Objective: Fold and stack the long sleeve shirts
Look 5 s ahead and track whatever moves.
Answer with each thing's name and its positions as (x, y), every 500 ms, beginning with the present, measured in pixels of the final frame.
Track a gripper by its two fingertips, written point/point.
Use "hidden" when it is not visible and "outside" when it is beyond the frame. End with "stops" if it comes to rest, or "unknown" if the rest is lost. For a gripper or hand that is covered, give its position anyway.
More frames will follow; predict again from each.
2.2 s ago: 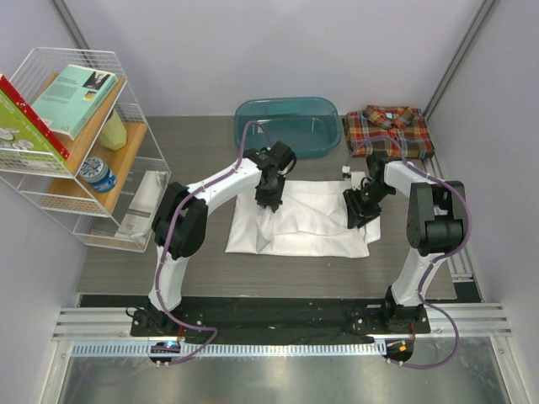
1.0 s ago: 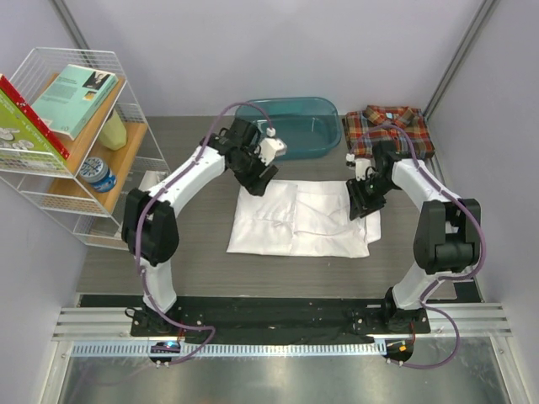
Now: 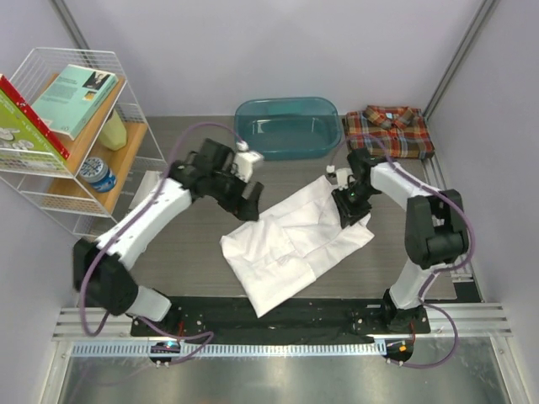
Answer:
white long sleeve shirt: (291, 244) (279, 237) (268, 237) (268, 236) (280, 230) (280, 230) (280, 230) (279, 230) (280, 227) (282, 223) (283, 219)
robot's left gripper: (242, 206)/(259, 219) (202, 199)/(227, 202) (207, 206)/(227, 214) (219, 221)/(231, 227) (234, 241)/(244, 245) (241, 219)/(255, 225) (245, 225)/(258, 232) (252, 230)/(254, 231) (245, 226)/(245, 226) (243, 231)/(245, 232) (245, 219)/(253, 222)
robot's right gripper: (343, 227)/(349, 225) (311, 206)/(315, 202) (309, 173)/(316, 165) (304, 228)/(308, 226) (321, 206)/(325, 204) (316, 211)/(328, 203) (315, 241)/(327, 237) (314, 242)/(314, 242) (306, 233)/(306, 233) (312, 237)/(312, 237) (315, 225)/(318, 224)

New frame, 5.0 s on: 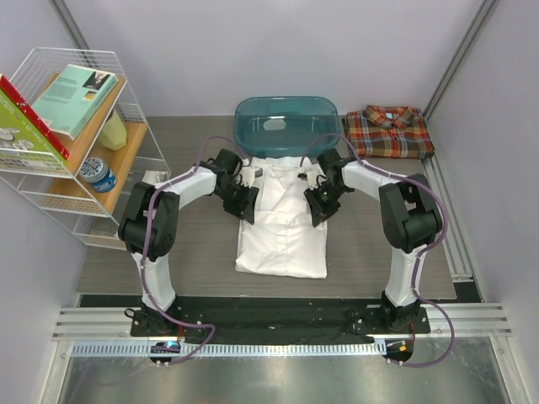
robot's left gripper: (245, 219)/(253, 222) (235, 237)/(248, 238) (238, 260)/(249, 253) (247, 261)/(254, 257) (228, 269)/(238, 264) (237, 237)/(244, 236) (249, 238)/(255, 238) (246, 233)/(254, 232) (251, 215)/(258, 215) (248, 210)/(256, 211) (254, 234)/(258, 258)
robot's right gripper: (315, 225)/(318, 224) (299, 217)/(306, 213) (280, 238)/(284, 236) (279, 238)/(283, 236) (277, 239)/(281, 237) (276, 236)/(283, 232) (299, 269)/(302, 268) (301, 270)/(307, 269) (299, 231)/(302, 230) (308, 228)/(312, 228) (289, 221)/(292, 219)

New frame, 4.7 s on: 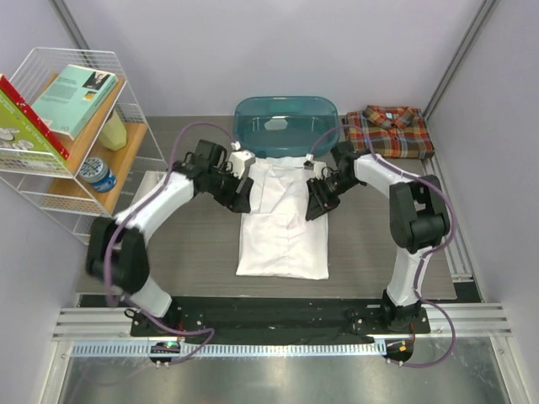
white long sleeve shirt: (284, 220) (284, 220) (284, 220) (282, 225) (285, 261) (283, 256) (283, 253) (280, 268) (280, 269) (280, 269) (280, 265)
robot's left gripper: (238, 201)/(251, 211) (261, 256)/(258, 279) (276, 265)/(273, 277) (277, 279)/(277, 279) (278, 304)/(278, 305) (273, 242)/(273, 242) (276, 234)/(276, 234) (274, 250)/(274, 251) (279, 237)/(277, 252) (278, 246)/(277, 255) (280, 243)/(280, 243)
robot's right gripper: (306, 220)/(310, 219) (284, 233)/(287, 231) (284, 235)/(287, 234) (281, 242)/(286, 239) (279, 191)/(286, 184) (287, 206)/(290, 204) (287, 212)/(287, 212) (293, 222)/(293, 222) (284, 212)/(284, 212) (283, 234)/(283, 234) (284, 232)/(284, 232)

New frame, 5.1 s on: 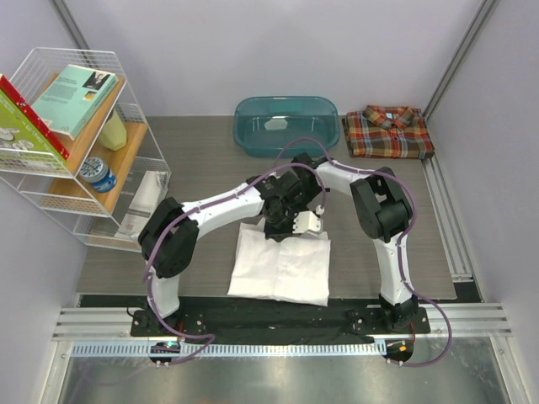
white long sleeve shirt: (280, 264) (280, 254) (280, 254) (280, 254) (280, 253) (284, 247) (283, 236) (288, 220) stops
robot's left gripper: (280, 240)/(280, 240) (277, 224)/(277, 225) (274, 211)/(274, 224) (250, 200)/(255, 211) (252, 218)/(253, 220) (254, 219)/(254, 219) (254, 205)/(255, 205) (235, 175)/(251, 185) (256, 200)/(269, 207) (281, 244)/(294, 239) (263, 250)/(274, 240)
robot's right gripper: (284, 232)/(284, 232) (284, 231)/(284, 231) (293, 208)/(299, 205) (314, 220)/(322, 215) (322, 228)/(322, 228) (325, 223)/(325, 223) (323, 212)/(323, 212) (320, 185)/(336, 179) (305, 223)/(319, 221) (290, 238)/(302, 243) (307, 242)/(315, 253)

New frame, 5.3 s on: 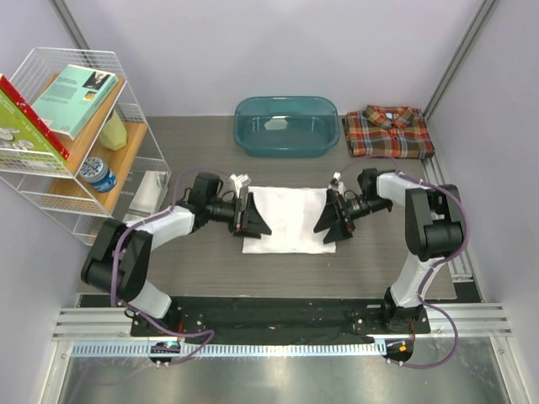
white long sleeve shirt: (288, 221) (291, 223) (296, 226) (304, 226) (304, 226) (304, 226) (304, 226) (302, 223) (268, 221) (239, 219) (227, 217)
robot's left gripper: (261, 236)/(271, 231) (273, 204)/(284, 196) (273, 226)/(284, 217) (241, 211)/(252, 206) (248, 213)/(258, 210) (265, 216)/(274, 212) (274, 216)/(280, 211) (279, 213)/(280, 212) (250, 213)/(250, 213) (213, 167)/(214, 167) (253, 225)/(253, 225)
robot's right gripper: (314, 230)/(323, 241) (302, 193)/(312, 200) (296, 195)/(307, 199) (285, 198)/(296, 190) (290, 227)/(296, 223) (290, 226)/(296, 222) (291, 226)/(296, 222) (291, 225)/(296, 222) (320, 201)/(330, 199) (326, 212)/(337, 211) (330, 220)/(340, 220)

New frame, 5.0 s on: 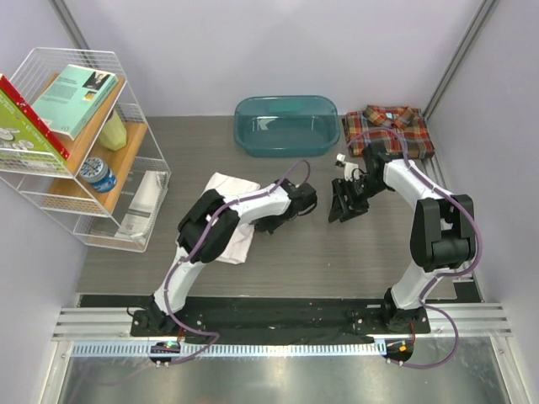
white long sleeve shirt: (226, 217) (257, 216) (259, 217) (268, 221) (291, 232) (279, 241) (270, 250) (269, 252) (270, 245) (271, 241) (271, 241)
robot's left gripper: (253, 225)/(253, 225) (286, 216)/(301, 227) (238, 218)/(244, 227) (273, 252)/(279, 261) (264, 202)/(276, 207) (230, 217)/(241, 218) (222, 223)/(234, 222) (234, 225)/(242, 227) (237, 224)/(244, 226) (261, 202)/(271, 218) (301, 207)/(302, 225)
robot's right gripper: (330, 220)/(340, 220) (333, 218)/(345, 221) (319, 219)/(328, 225) (331, 215)/(339, 222) (319, 209)/(330, 212) (299, 211)/(300, 211) (281, 219)/(286, 212) (311, 232)/(317, 229) (316, 230)/(322, 229) (322, 229)/(333, 231) (326, 224)/(339, 229)

